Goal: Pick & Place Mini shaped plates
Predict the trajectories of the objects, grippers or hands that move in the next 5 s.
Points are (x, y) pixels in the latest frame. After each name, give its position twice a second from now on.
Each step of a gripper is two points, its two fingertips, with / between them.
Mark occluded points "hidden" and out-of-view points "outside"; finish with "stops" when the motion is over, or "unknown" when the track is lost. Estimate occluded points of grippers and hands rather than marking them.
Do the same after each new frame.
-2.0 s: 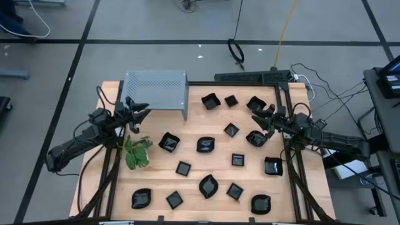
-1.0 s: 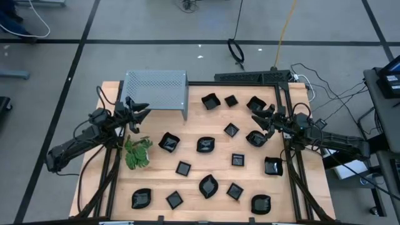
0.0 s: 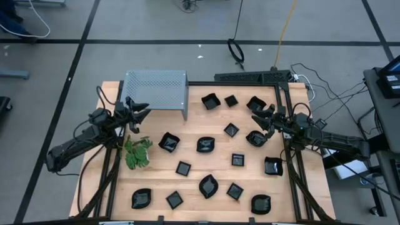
robot's left gripper: (150, 105)/(151, 110) (150, 105)/(151, 110) (150, 105)/(151, 110) (150, 105)/(151, 110) (150, 105)/(151, 110) (148, 103)/(148, 108) (146, 100)/(146, 105) (159, 105)/(160, 110) (178, 126)/(179, 133) (175, 139)/(179, 144) (174, 143)/(179, 147)

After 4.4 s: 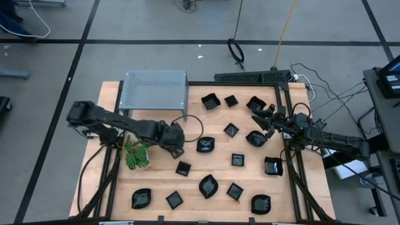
black wavy square dish: hidden hidden (168, 141) (164, 138) hidden (143, 85) (136, 87) (132, 87) stops
robot's left gripper: (175, 137)/(179, 143) (173, 142)/(179, 146) (175, 144)/(178, 147) (185, 145)/(185, 145) (195, 103)/(195, 103) (154, 88)/(155, 88) (138, 89)/(138, 89) (138, 90)/(140, 92) (144, 77)/(151, 84) (171, 83)/(176, 90) (183, 93)/(186, 100)
robot's right gripper: (251, 118)/(252, 114) (251, 118)/(252, 114) (251, 118)/(252, 114) (251, 118)/(252, 114) (251, 118)/(252, 114) (251, 118)/(252, 114) (251, 118)/(252, 114) (251, 118)/(252, 114) (251, 118)/(252, 114) (251, 118)/(252, 114) (257, 109)/(257, 105)

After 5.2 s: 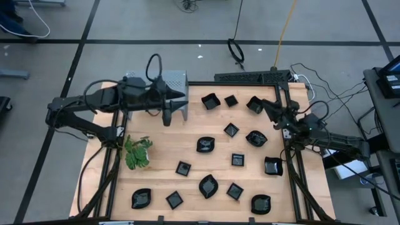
black wavy square dish: (211, 101) (211, 101) (211, 101) (211, 101) (211, 101) (211, 101) (211, 102) (212, 102) (212, 105) (212, 107) (211, 110)
small black square dish: (231, 130) (231, 130) (231, 130) (231, 130) (231, 130) (235, 133) (238, 135) stops
robot's right gripper: (262, 105)/(261, 102) (267, 102)/(266, 100) (265, 101)/(264, 98) (240, 96)/(244, 92) (220, 111)/(220, 105) (212, 111)/(212, 105) (208, 110)/(208, 105) (208, 111)/(208, 106) (206, 111)/(207, 106) (209, 116)/(210, 111) (210, 115)/(210, 114)

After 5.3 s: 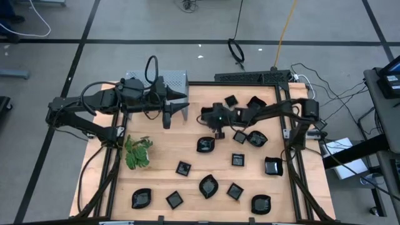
black wavy square dish: (209, 114) (191, 129) (181, 141) (183, 142) (184, 142) (184, 142) (184, 142) (184, 140) (183, 137) (182, 132) hidden
robot's left gripper: (188, 96)/(189, 103) (188, 100)/(190, 107) (188, 106)/(189, 112) (187, 113)/(188, 120) (177, 132)/(177, 139) (179, 144)/(176, 149) (180, 146)/(175, 151) (181, 142)/(178, 147) (181, 142)/(180, 144) (182, 141)/(182, 141) (184, 124)/(184, 124)
robot's right gripper: (206, 123)/(206, 123) (189, 135)/(189, 135) (179, 147)/(179, 147) (180, 149)/(179, 143) (204, 123)/(205, 117) (241, 110)/(244, 104) (249, 114)/(252, 110) (249, 116)/(252, 112) (247, 120)/(250, 116) stops

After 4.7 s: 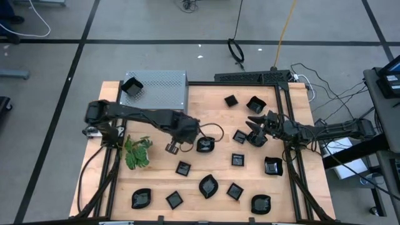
black wavy square dish: (181, 129) hidden hidden (128, 84) stops
robot's left gripper: (183, 138)/(183, 138) (179, 106)/(179, 106) (158, 79)/(159, 79) (137, 84)/(137, 84) (132, 85)/(133, 85) (135, 89)/(135, 89) (132, 89)/(135, 90) (142, 83)/(147, 87) (180, 94)/(182, 99) (199, 126)/(201, 133) (205, 148)/(204, 156)

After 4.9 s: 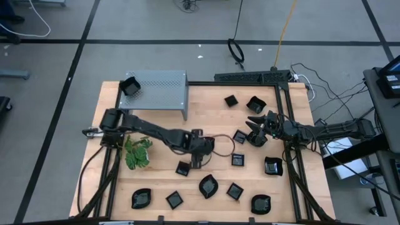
black leaf-shaped dish: (206, 144) (206, 144) hidden hidden hidden hidden (149, 84) stops
robot's left gripper: (204, 146)/(204, 155) (206, 147)/(206, 155) (207, 151)/(207, 152) (212, 131)/(212, 131) (178, 97)/(178, 97) (158, 88)/(158, 88) (156, 88)/(157, 89) (159, 86)/(164, 90) (181, 104)/(185, 109) (185, 150)/(187, 157) (186, 171)/(183, 178)

